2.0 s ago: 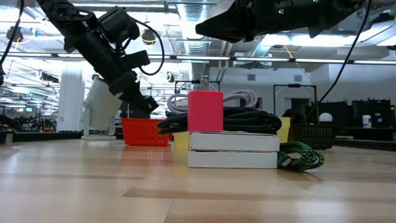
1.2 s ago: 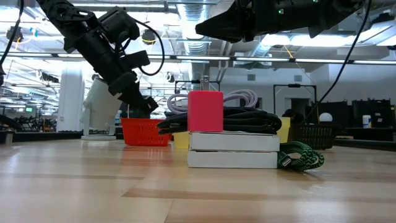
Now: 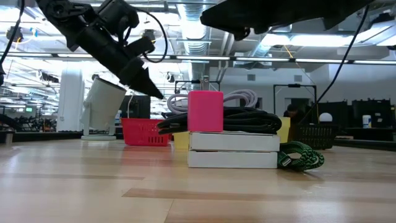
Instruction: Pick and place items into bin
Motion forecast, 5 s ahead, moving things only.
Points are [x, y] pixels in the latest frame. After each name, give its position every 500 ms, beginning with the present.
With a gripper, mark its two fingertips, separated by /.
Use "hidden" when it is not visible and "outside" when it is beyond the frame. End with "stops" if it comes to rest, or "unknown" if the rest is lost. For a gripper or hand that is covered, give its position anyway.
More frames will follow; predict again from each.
robot's left gripper: [161, 97]/[163, 98] [170, 84]/[170, 82] [168, 59]/[170, 49] [160, 42]/[165, 30] [176, 45]/[175, 29] [178, 44]/[174, 26] [203, 47]/[206, 35] [205, 39]/[212, 22] [217, 43]/[234, 27] [203, 48]/[223, 36] [197, 58]/[217, 48]
robot's right gripper: [206, 16]/[204, 19] [228, 6]/[225, 9] outside outside [295, 11]/[293, 12] [295, 10]/[293, 12] [295, 9]/[293, 11] [295, 9]/[293, 11] [295, 10]/[293, 11] [301, 5]/[299, 6] [301, 5]/[298, 6]

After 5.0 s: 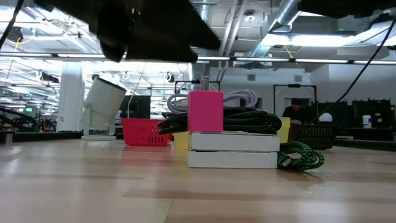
robot's left gripper: [197, 58]/[217, 48] [197, 66]/[217, 58] [207, 77]/[223, 75] [206, 73]/[222, 73] [206, 71]/[222, 67] [207, 78]/[222, 75] [208, 79]/[223, 77] [208, 80]/[219, 80] [210, 79]/[217, 79] [211, 83]/[218, 83] [210, 85]/[217, 85]

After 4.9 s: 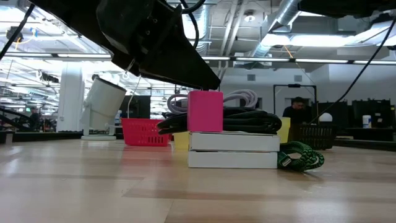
pink wall charger: [205, 110] [203, 111] [203, 111] [205, 108] [206, 89] [190, 48] [158, 24] [156, 52] [163, 79] [162, 93] [160, 103]
robot's left gripper: [211, 85]/[217, 85] [212, 85]/[215, 84] [213, 84]/[215, 84] [215, 81]/[217, 81] [217, 71]/[220, 71] [202, 22]/[203, 22] [163, 5]/[164, 5] [163, 43]/[164, 43] [170, 69]/[171, 69] [170, 102]/[171, 103] [164, 103]/[166, 104]

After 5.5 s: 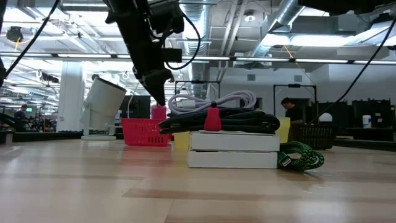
robot's left gripper: [161, 104]/[162, 105] [160, 103]/[161, 105] [156, 101]/[158, 104] [149, 96]/[152, 100] [155, 37]/[158, 37] [143, 24]/[140, 18] [135, 24]/[132, 19] [135, 28]/[132, 23] stops
robot's right gripper: outside/[299, 0] outside/[299, 0] outside outside outside [256, 29]/[255, 31] [260, 38]/[257, 42] [261, 33]/[258, 38] [245, 51]/[242, 56] [242, 71]/[240, 75] [246, 74]/[243, 78]

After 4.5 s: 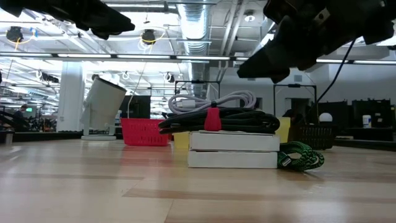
lavender coiled cable: [212, 103] [212, 103] [212, 103] [212, 103] [212, 103] [212, 104] [212, 104] [204, 87] [212, 92] [221, 99] hidden
robot's right gripper: [242, 70]/[240, 73] [247, 76]/[244, 79] [246, 73]/[240, 80] [238, 95]/[234, 98] [238, 95]/[235, 98] [238, 96]/[236, 98] [237, 97]/[237, 97] [231, 78]/[231, 78] [230, 79]/[230, 79] [234, 93]/[234, 92] [235, 98]/[235, 96]

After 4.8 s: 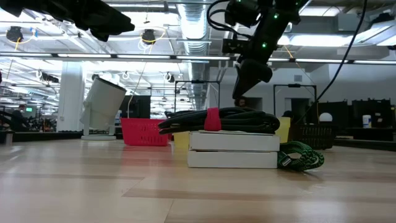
robot's left gripper: [135, 27]/[132, 22] [135, 29]/[131, 24] [139, 44]/[136, 41] [148, 55]/[146, 55] [154, 70]/[149, 70] [160, 58]/[151, 51] [181, 75]/[171, 67] [204, 75]/[199, 63] [207, 75]/[203, 62] [209, 92]/[204, 81] [216, 106]/[213, 98]
robot's right gripper: [235, 97]/[234, 96] [242, 100]/[241, 99] [257, 103]/[255, 101] [267, 54]/[265, 54] [276, 58]/[274, 59] [272, 68]/[271, 68] [267, 67]/[267, 67] stops

